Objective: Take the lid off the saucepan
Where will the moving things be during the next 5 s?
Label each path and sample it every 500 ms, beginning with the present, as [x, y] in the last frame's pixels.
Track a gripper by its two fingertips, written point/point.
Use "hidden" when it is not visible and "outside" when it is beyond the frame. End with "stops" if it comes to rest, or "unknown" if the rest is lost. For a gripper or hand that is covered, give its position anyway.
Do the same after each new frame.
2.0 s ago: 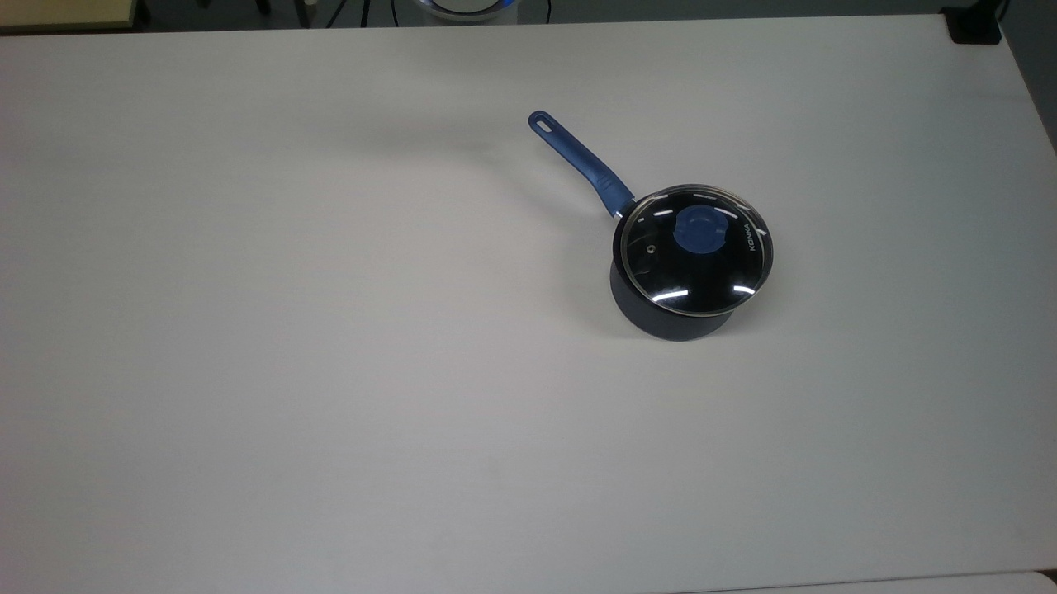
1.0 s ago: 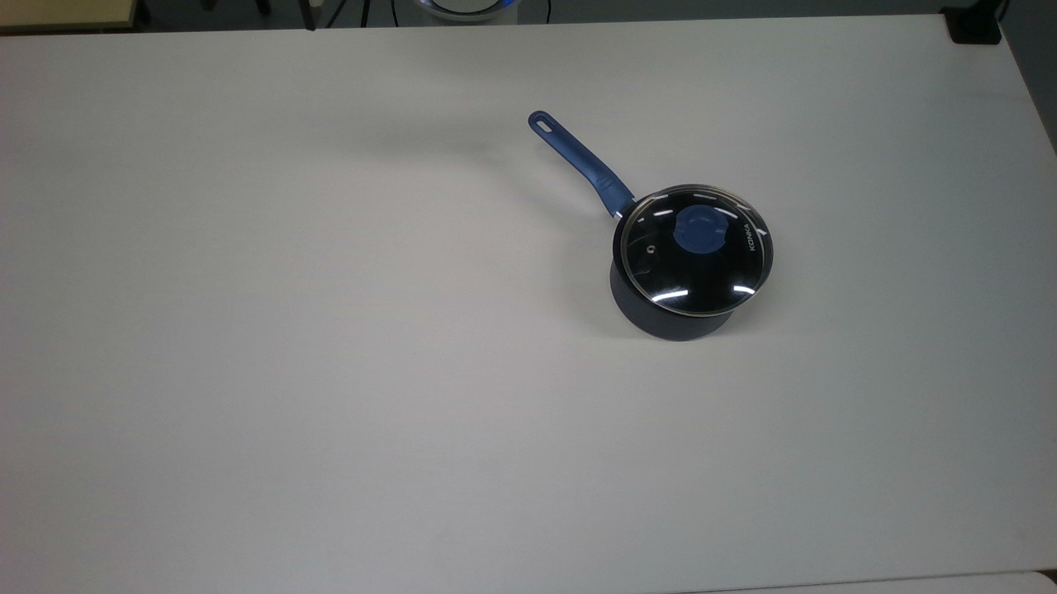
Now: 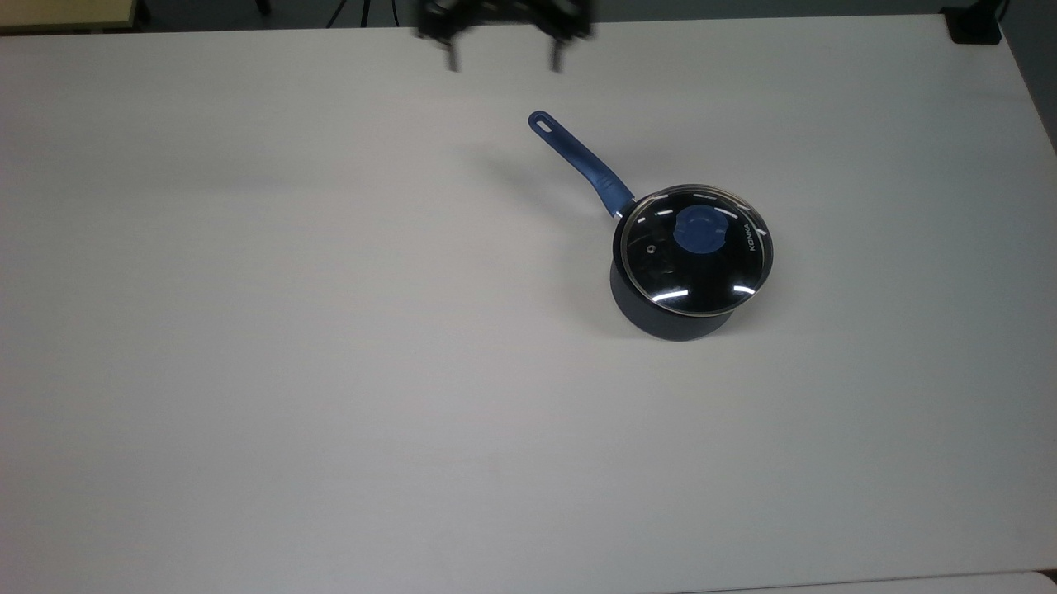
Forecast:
glass lid with blue knob: [697, 248] [697, 248] [697, 248] [698, 248] [705, 249] [703, 249] [704, 242] [705, 229] [695, 227] [683, 219] [673, 210]
black two-finger gripper: [454, 71]/[557, 71] [624, 153]/[717, 168] [673, 221]/[765, 237] [671, 236]/[759, 251] [678, 234]/[753, 250] [682, 232]/[741, 244] [691, 225]/[738, 239] [692, 217]/[734, 234] [686, 214]/[727, 230] [687, 206]/[727, 223] [677, 197]/[734, 217]

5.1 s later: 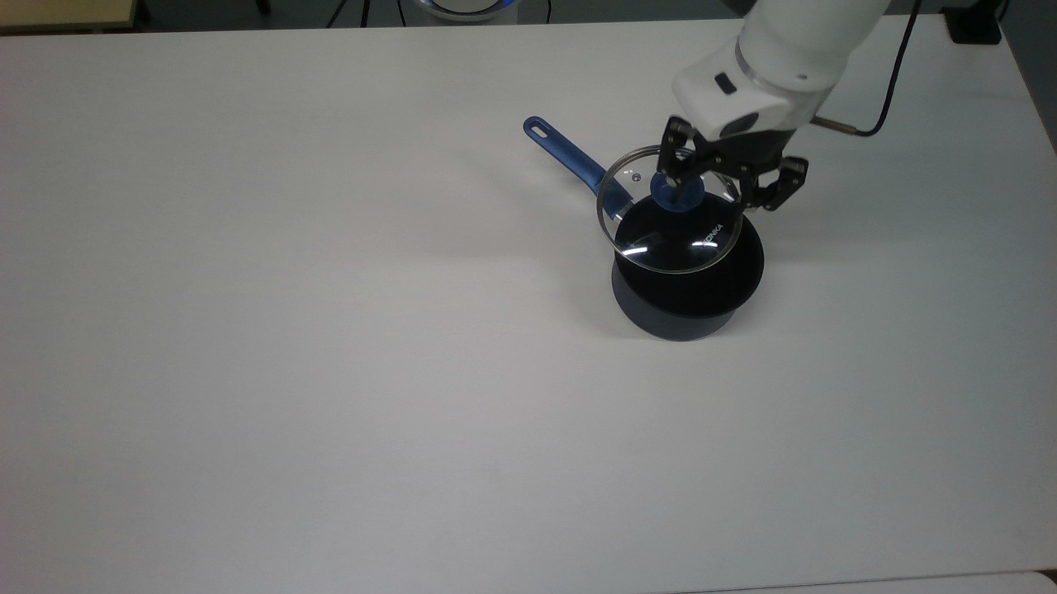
glass lid with blue knob: [671, 208] [671, 208] [671, 208] [671, 208] [671, 208] [671, 208] [677, 214] [673, 210] [606, 204] [481, 196] [383, 192]
black two-finger gripper: [674, 195]/[737, 216] [650, 164]/[729, 203] [658, 142]/[723, 200] [662, 144]/[723, 200] [655, 156]/[717, 212] [649, 177]/[708, 228] [656, 189]/[703, 225] [657, 183]/[702, 217] [587, 168]/[636, 197] [454, 170]/[510, 182] [351, 176]/[405, 182]

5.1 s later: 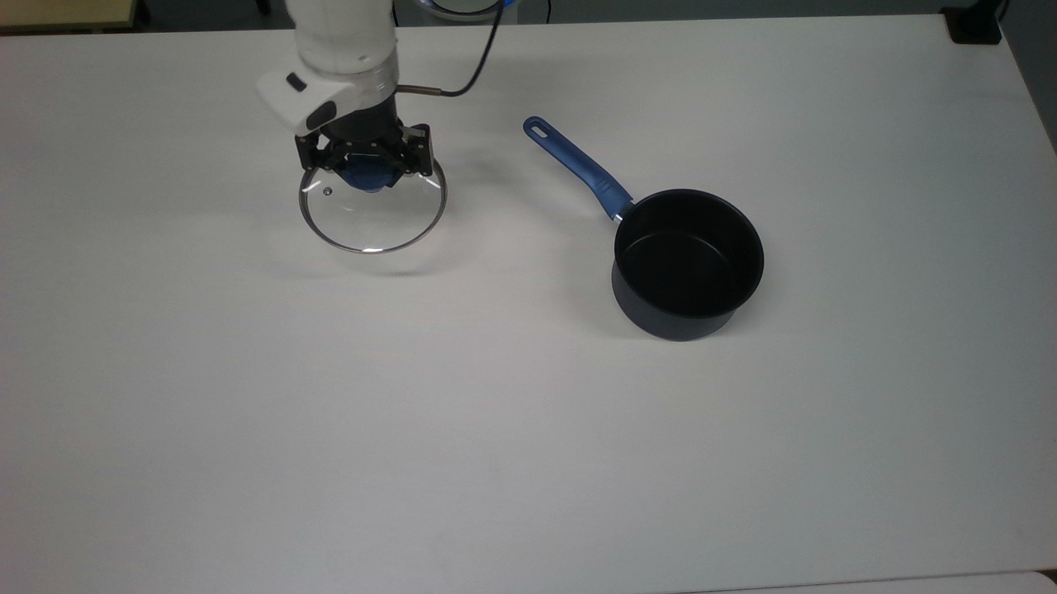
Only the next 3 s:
glass lid with blue knob: [373, 191] [367, 203] [369, 219] stops
black two-finger gripper: [340, 177]/[395, 182] [334, 189]/[387, 192] [334, 213]/[396, 212] [326, 215]/[400, 217] [328, 147]/[415, 157] [337, 76]/[433, 91] outside

